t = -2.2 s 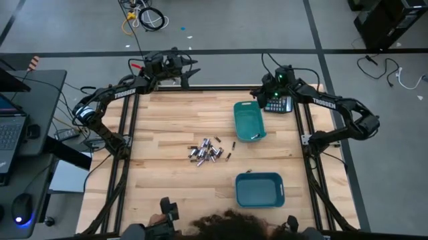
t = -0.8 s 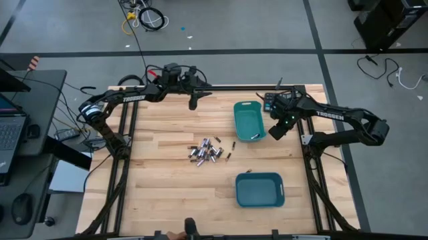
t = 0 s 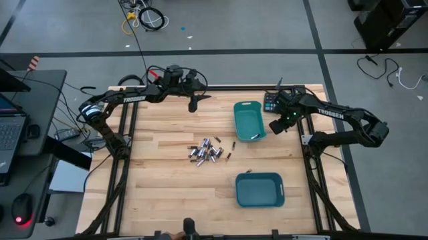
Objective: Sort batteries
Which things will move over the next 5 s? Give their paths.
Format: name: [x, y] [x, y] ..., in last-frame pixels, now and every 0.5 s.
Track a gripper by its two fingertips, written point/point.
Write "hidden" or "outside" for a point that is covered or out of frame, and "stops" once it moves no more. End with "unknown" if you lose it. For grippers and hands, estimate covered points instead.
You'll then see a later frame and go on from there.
green plastic bin: [249, 121] [249, 121] [249, 121] [249, 121] [249, 121] [249, 121] [249, 121] [249, 121] [249, 121] [248, 120] [243, 112]
black and silver battery: [255, 137] [255, 137] [255, 137] [255, 137] [255, 137] [255, 137] [255, 137] [255, 137] [255, 137] [252, 135] [238, 127]
robot's left gripper: [211, 89]/[211, 96] [211, 89]/[211, 96] [217, 86]/[217, 94] [222, 91]/[221, 99] [222, 91]/[221, 99] [222, 93]/[222, 94] [220, 88]/[220, 89] [218, 84]/[218, 85] stops
robot's right gripper: [281, 128]/[282, 128] [284, 121]/[284, 121] [256, 88]/[256, 88] [224, 93]/[224, 93] [217, 93]/[217, 93] [217, 93]/[217, 91] [223, 89]/[223, 86] [257, 96]/[260, 94] [256, 104]/[261, 100] [254, 103]/[256, 102] [251, 93]/[252, 93]

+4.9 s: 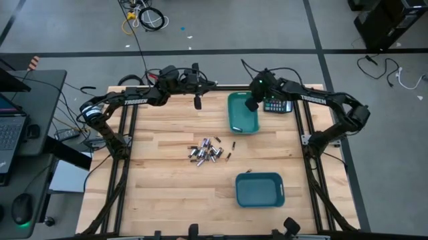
robot's left gripper: [218, 84]/[218, 86] [217, 84]/[218, 85] [217, 84]/[218, 85] [222, 101]/[222, 102] [223, 102]/[223, 103] [227, 103]/[227, 104] [240, 103]/[240, 103] [241, 107]/[241, 109] [241, 108]/[241, 111] [229, 112]/[228, 116] [215, 116]/[214, 120]
robot's right gripper: [252, 95]/[252, 95] [245, 90]/[245, 90] [252, 95]/[252, 95] [255, 97]/[255, 97] [257, 96]/[258, 95] [259, 91]/[261, 89] [264, 88]/[265, 87] [261, 90]/[262, 89] [260, 91]/[261, 90] [256, 120]/[256, 119] [261, 135]/[261, 135]

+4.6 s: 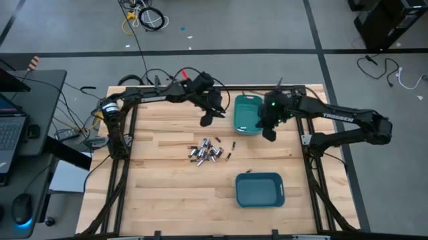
robot's left gripper: [224, 113]/[223, 117] [214, 118]/[213, 122] [198, 133]/[197, 136] [192, 134]/[192, 138] [199, 140]/[199, 143] [209, 139]/[209, 143] [204, 135]/[205, 138] [199, 138]/[201, 141] [203, 138]/[205, 142] [202, 141]/[204, 146] [201, 142]/[203, 146]
robot's right gripper: [256, 128]/[256, 128] [261, 133]/[261, 132] [261, 134]/[261, 134] [258, 109]/[258, 109] [261, 107]/[261, 107] [262, 113]/[262, 113] stops

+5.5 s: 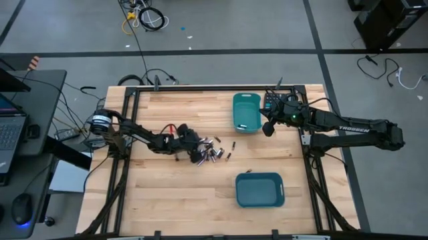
black and silver battery: [205, 141] [207, 122] [201, 114] [204, 117] [215, 120] [223, 120] [226, 120] [228, 118] [229, 116] [230, 113] [235, 107]
robot's left gripper: [202, 140]/[202, 140] [210, 123]/[210, 124] [198, 113]/[198, 114] [206, 119]/[206, 120] [214, 119]/[215, 120] [221, 119]/[222, 121] [227, 118]/[228, 120] [228, 119]/[228, 121] [229, 119]/[229, 122] [227, 114]/[230, 120] [207, 101]/[211, 105]
robot's right gripper: [259, 111]/[259, 111] [257, 108]/[257, 108] [256, 104]/[256, 104] [239, 113]/[239, 113] [230, 123]/[231, 117] [225, 123]/[226, 113] [224, 125]/[224, 115] [224, 124]/[224, 115] [224, 118]/[224, 116] [228, 111]/[228, 109] [235, 107]/[236, 105]

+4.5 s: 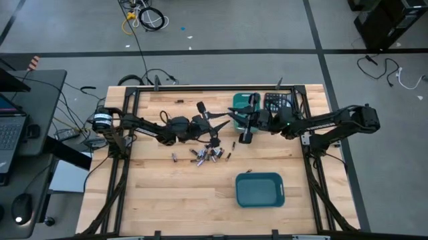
black and silver battery: [230, 113] [235, 107] [241, 101] [245, 98] [248, 102] [248, 108] [245, 110] [242, 107] stops
robot's left gripper: [227, 114]/[230, 120] [207, 101]/[211, 105] [207, 105]/[207, 106] [194, 96]/[195, 96] [200, 106]/[200, 106] [204, 112]/[204, 112] [202, 112]/[202, 113] [184, 104]/[184, 104] [173, 142]/[173, 142] [168, 147]/[169, 148] [170, 151]/[174, 153]
robot's right gripper: [228, 111]/[228, 109] [235, 107]/[236, 105] [239, 97]/[239, 96] [245, 93]/[246, 92] [245, 112]/[246, 111] [246, 110]/[247, 108] [244, 109]/[246, 106] [247, 101]/[249, 98] [247, 110]/[248, 106] [245, 112]/[246, 108] [244, 112]/[246, 108]

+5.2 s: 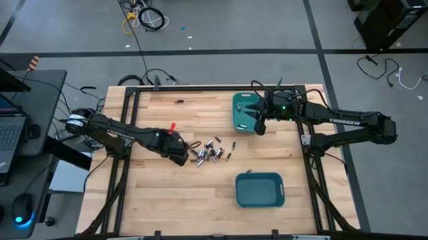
robot's left gripper: [169, 152]/[175, 155] [171, 155]/[177, 158] [169, 157]/[175, 159] [171, 154]/[176, 157] [173, 155]/[178, 158] [173, 155]/[178, 158] [175, 157]/[176, 158] [175, 158]/[176, 159] [178, 149]/[178, 149] [198, 139]/[198, 140] [209, 134]/[209, 135]
robot's right gripper: [244, 113]/[245, 108] [243, 118]/[244, 114] [242, 122]/[243, 118] [242, 121]/[242, 117] [242, 121]/[242, 117] [242, 121]/[242, 117] [242, 121]/[242, 117] [242, 118]/[243, 114] [242, 116]/[243, 113] [240, 119]/[240, 115] [232, 135]/[232, 130]

